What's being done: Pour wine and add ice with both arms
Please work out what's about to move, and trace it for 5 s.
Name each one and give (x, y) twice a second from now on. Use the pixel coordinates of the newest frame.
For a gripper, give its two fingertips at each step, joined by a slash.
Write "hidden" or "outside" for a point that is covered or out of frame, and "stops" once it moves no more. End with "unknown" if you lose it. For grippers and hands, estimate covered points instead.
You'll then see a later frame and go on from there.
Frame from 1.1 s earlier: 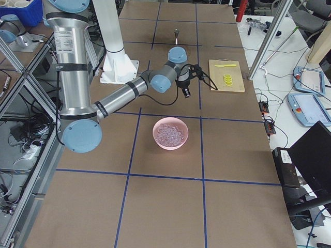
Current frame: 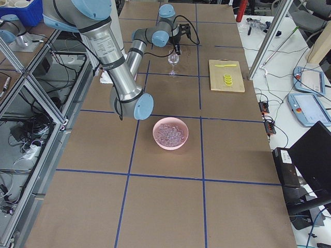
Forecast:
clear ice cube: (178, 54) (174, 51) (172, 50) (173, 52) (173, 57) (173, 61) stops
robot's right gripper: (178, 51)/(178, 54) (172, 47)/(173, 49) (173, 48)/(173, 50) (172, 47)/(173, 51) (172, 45)/(174, 53) (182, 54)/(184, 64) (192, 80)/(198, 90) (198, 116)/(207, 128) (183, 153)/(188, 169) (175, 163)/(178, 181) (175, 163)/(178, 181)

